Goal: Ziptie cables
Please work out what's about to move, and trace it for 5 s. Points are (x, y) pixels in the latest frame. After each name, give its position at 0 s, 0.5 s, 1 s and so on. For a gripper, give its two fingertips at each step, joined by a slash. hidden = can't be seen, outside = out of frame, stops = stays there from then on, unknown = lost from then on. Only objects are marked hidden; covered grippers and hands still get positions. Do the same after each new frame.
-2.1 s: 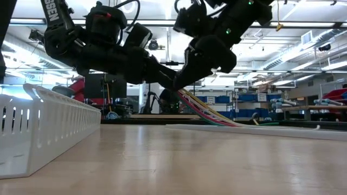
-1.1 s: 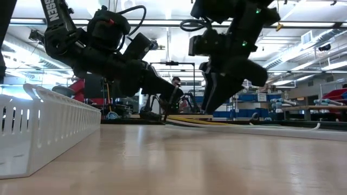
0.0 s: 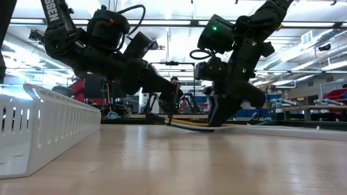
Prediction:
multicolored cable bundle: (214, 126) (188, 112) (184, 120) (182, 123) stops
long white cover strip: (261, 131) (250, 132) stops
robot's left gripper: (179, 88)/(179, 88) (181, 86)/(181, 86) (181, 87)/(181, 87) (179, 92)/(179, 92) (179, 91)/(179, 91) (174, 101)/(174, 101) (179, 90)/(179, 90) (179, 91)/(179, 91) (179, 91)/(179, 91) (176, 92)/(178, 93) (163, 87)/(166, 85)
robot's right gripper: (208, 130)/(207, 130) (176, 106)/(176, 105) (174, 102)/(173, 102) (195, 78)/(194, 79) (193, 82)/(193, 84) (193, 72)/(194, 78) (182, 76)/(183, 83) (175, 78)/(174, 81) (175, 80)/(175, 80) (175, 82)/(175, 82) (175, 85)/(175, 85)

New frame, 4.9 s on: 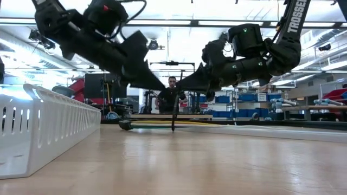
multicolored cable bundle: (183, 125) (184, 125) (184, 125) (184, 125) (184, 125) (184, 125) (184, 125) (186, 123) (189, 123) stops
black zip tie: (176, 106) (174, 107) (173, 107) (172, 107) (171, 107) (172, 108) (173, 108) (174, 100) (176, 98) stops
robot's left gripper: (163, 88)/(165, 87) (167, 84)/(169, 82) (180, 93)/(183, 91) (176, 90)/(179, 89) (176, 90)/(179, 89) (175, 92)/(177, 92) (174, 94)/(175, 93) (171, 100)/(172, 100) (168, 105)/(169, 105) (173, 100)/(176, 100) (169, 97)/(176, 97)
robot's right gripper: (176, 85)/(176, 85) (175, 84)/(175, 84) (174, 83)/(174, 83) (174, 83)/(174, 83) (174, 81)/(174, 81) (173, 79)/(173, 79) (173, 80)/(173, 80) (176, 67)/(176, 67) (186, 59)/(186, 59) (183, 64)/(183, 64) (183, 63)/(183, 63)

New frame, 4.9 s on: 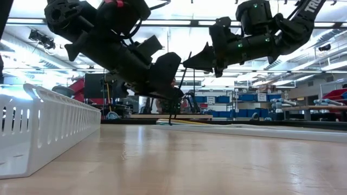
black zip tie: (177, 97) (177, 97) (177, 94) (177, 92) (176, 90) (176, 90) (176, 91) (176, 92) (176, 93) (175, 94) (175, 96)
robot's left gripper: (170, 97)/(176, 97) (168, 99)/(175, 99) (169, 98)/(175, 99) (170, 99)/(176, 99) (172, 96)/(177, 97) (176, 103)/(180, 104) (177, 102)/(180, 102) (177, 101)/(181, 102) (174, 100)/(180, 101) (174, 100)/(180, 101) (172, 104)/(176, 106)
robot's right gripper: (183, 63)/(183, 63) (183, 62)/(183, 62) (183, 59)/(183, 59) (182, 56)/(182, 56) (180, 54)/(180, 54) (180, 55)/(180, 55) (181, 57)/(181, 57) stops

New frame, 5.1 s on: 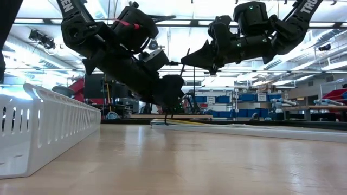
black zip tie: (175, 96) (174, 96) (174, 95) (174, 96) (173, 96) (172, 94) (172, 93) (170, 95) (167, 100) (163, 104) (163, 105)
robot's left gripper: (172, 105)/(176, 105) (171, 107)/(173, 107) (171, 108)/(173, 108) (170, 107)/(174, 108) (172, 107)/(173, 108) (166, 113)/(167, 114) (164, 116)/(165, 116) (164, 116)/(166, 117) (163, 114)/(172, 116) (159, 104)/(168, 108) (173, 79)/(180, 80)
robot's right gripper: (181, 60)/(181, 60) (180, 54)/(180, 54) (181, 59)/(181, 59) (181, 61)/(181, 61) (181, 62)/(181, 62) (183, 59)/(183, 59) (190, 55)/(190, 55) (192, 55)/(192, 55) (187, 66)/(188, 66) (190, 70)/(193, 69) (190, 75)/(193, 75)

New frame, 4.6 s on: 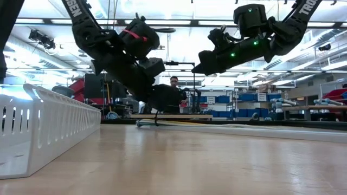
multicolored cable bundle: (189, 124) (189, 124) (190, 124) (190, 124) (190, 124) (190, 124) (190, 124) (192, 119) (200, 102) (200, 101) (205, 98)
black zip tie: (163, 105) (163, 104) (163, 104) (163, 104) (163, 104) (163, 104) (164, 105) (166, 102) (170, 90) (169, 91) (177, 92)
robot's left gripper: (158, 103)/(167, 107) (173, 74)/(181, 74) (160, 77)/(164, 73) (128, 84)/(131, 81) (113, 85)/(114, 83) (102, 98)/(101, 97) (98, 102)/(96, 101) (101, 94)/(100, 92) (81, 91)/(81, 87) (52, 98)/(51, 92) (60, 133)/(57, 133)
robot's right gripper: (191, 70)/(194, 70) (190, 79)/(192, 80) (192, 91)/(193, 92) (179, 72)/(180, 73) (176, 98)/(178, 98) (159, 112)/(162, 111) (164, 126)/(167, 125) (168, 115)/(168, 115) (176, 89)/(176, 89) (177, 88)/(177, 88) (186, 86)/(186, 86)

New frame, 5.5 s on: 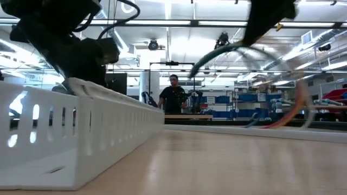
multicolored cable bundle: (267, 75) (289, 62) (299, 57) (306, 49) (328, 33) (309, 48) (259, 70) (227, 99) (225, 106) (228, 110) (234, 109)
black zip tie: (248, 62) (269, 58) (279, 56) (287, 52) (340, 34) (310, 64) (216, 68) (152, 87) (151, 95) (155, 101) (162, 102)
white slotted cable tray: (80, 132) (79, 132) (85, 133) (225, 122) (222, 122) (222, 122) (222, 122) (187, 122) stops
long white cover strip: (250, 133) (250, 133) (250, 133) hidden (250, 133) (250, 133) (250, 133) (211, 131) (210, 131) (208, 131) (206, 131)
robot's left gripper: (117, 115)/(119, 112) (68, 132)/(63, 121) (84, 151)/(72, 146) (212, 100)/(223, 98) (207, 80)/(215, 77) (157, 50)/(162, 51) (103, 47)/(106, 52) (78, 38)/(81, 41) (67, 37)/(69, 40) (65, 39)/(67, 41) (65, 39)/(68, 41)
robot's right gripper: (247, 44)/(247, 44) (279, 23)/(279, 23) (283, 23)/(283, 23) (295, 15)/(295, 15) outside (307, 17)/(307, 17) (214, 52)/(214, 52) (164, 83)/(164, 83) (159, 109)/(160, 108) (161, 99)/(163, 98) (181, 108)/(184, 106)

